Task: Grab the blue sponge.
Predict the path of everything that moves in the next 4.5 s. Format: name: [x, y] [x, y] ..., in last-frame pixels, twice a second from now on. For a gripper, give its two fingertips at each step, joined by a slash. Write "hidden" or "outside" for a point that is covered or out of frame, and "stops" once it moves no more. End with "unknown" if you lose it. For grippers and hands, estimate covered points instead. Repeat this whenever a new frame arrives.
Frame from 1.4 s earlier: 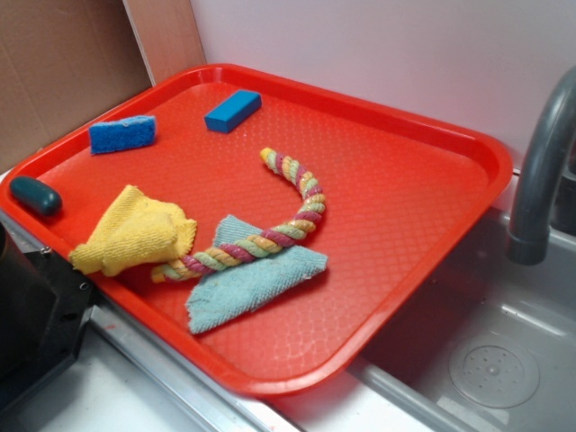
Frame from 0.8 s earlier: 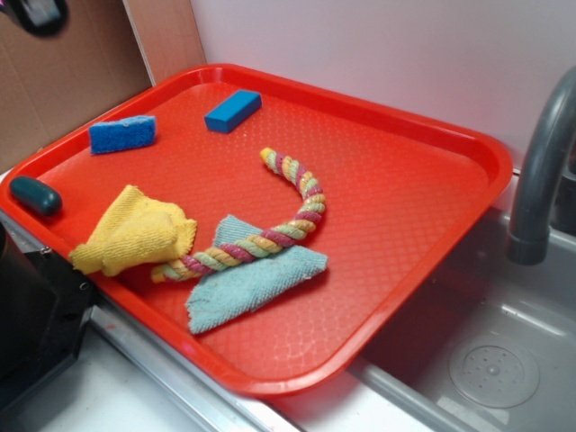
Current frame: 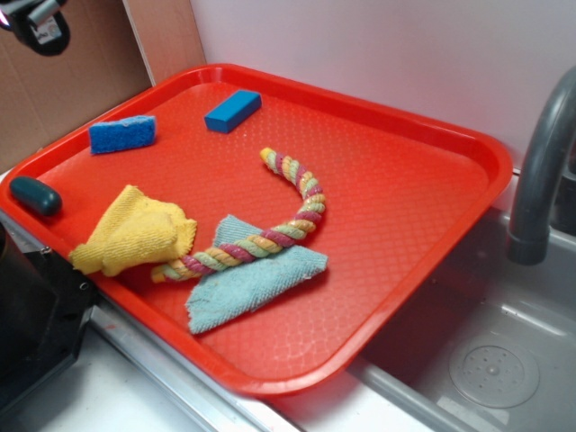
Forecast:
blue sponge: [122, 135] [122, 135] [122, 135] [122, 135] [122, 135] [122, 135] [106, 113] [80, 46] [59, 1] [69, 3]
robot's right gripper: [46, 28]/[75, 50] [84, 53]/[100, 84] [127, 92]/[130, 122] [142, 91]/[142, 120] [148, 115]/[147, 144] [134, 138]/[136, 161] [124, 139]/[125, 155] [101, 56]/[104, 74] outside outside

